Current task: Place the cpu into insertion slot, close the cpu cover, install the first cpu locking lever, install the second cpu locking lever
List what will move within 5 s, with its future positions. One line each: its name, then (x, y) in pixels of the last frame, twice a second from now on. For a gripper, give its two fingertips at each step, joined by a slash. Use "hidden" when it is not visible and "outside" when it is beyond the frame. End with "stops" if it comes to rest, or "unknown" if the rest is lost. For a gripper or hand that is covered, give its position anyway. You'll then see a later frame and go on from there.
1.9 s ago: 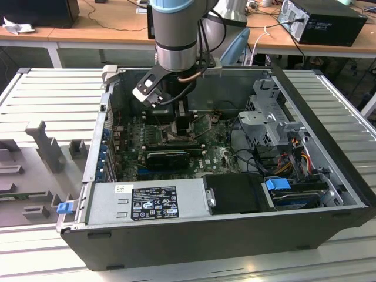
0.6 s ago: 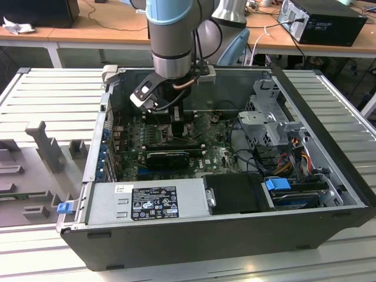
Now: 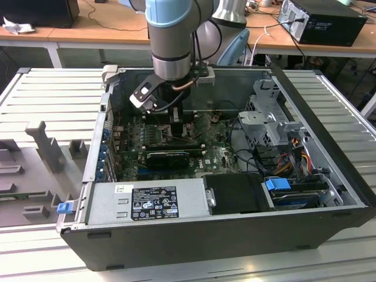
gripper: (177, 139)/(176, 127) (177, 140)/(176, 128) (177, 140)/(176, 129) (177, 141)/(176, 129) (177, 139)/(176, 126) (177, 135)/(176, 128) (176, 131)/(176, 131) (176, 129)/(176, 129) (176, 128)/(176, 128) (177, 127)/(177, 127) (180, 127)/(180, 127)

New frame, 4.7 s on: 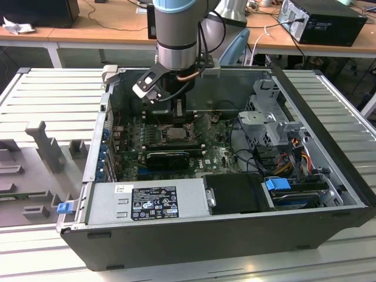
gripper: (179, 127)/(178, 127) (180, 127)/(180, 127) (181, 126)/(181, 126) (181, 123)/(181, 123) (182, 122)/(182, 122) (183, 122)/(183, 122) (185, 122)/(185, 122) (185, 121)/(185, 121) (187, 120)/(187, 120) stops

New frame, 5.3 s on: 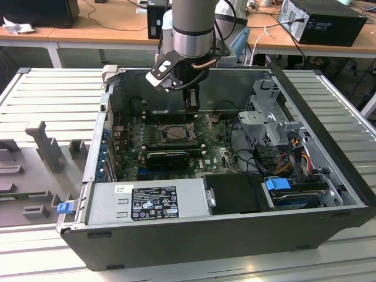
gripper: (189, 119)/(189, 119) (192, 119)/(192, 119) (193, 119)/(193, 118) (195, 119)/(195, 118) (196, 118)/(196, 118) (200, 118)/(200, 118) (203, 118)/(203, 118) (207, 118)/(206, 118) (209, 118)/(209, 118) (214, 118)/(214, 118) (216, 118)/(216, 118)

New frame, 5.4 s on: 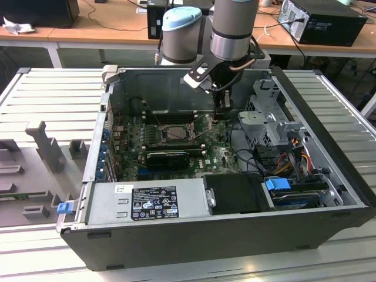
metal CPU socket cover: (201, 126) (201, 126) (201, 126) (199, 125) (196, 124) (192, 123) (189, 126) (185, 128) (182, 130) (179, 132) (177, 133)
gripper: (218, 120)/(218, 120) (218, 122)/(218, 122) (215, 122)/(215, 122) (211, 122)/(211, 122) (208, 122)/(208, 122) (202, 123)/(202, 123) (193, 123)/(193, 123) (188, 124)/(187, 124) (185, 127)/(185, 127) (183, 128)/(183, 128) (179, 128)/(179, 128)

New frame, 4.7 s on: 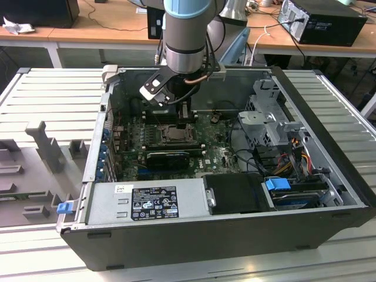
gripper: (181, 128)/(181, 128) (178, 128)/(178, 128) (177, 128)/(177, 128) (175, 128)/(175, 128) (175, 127)/(175, 127) (175, 124)/(175, 124) (175, 120)/(175, 120) (175, 117)/(175, 117) stops

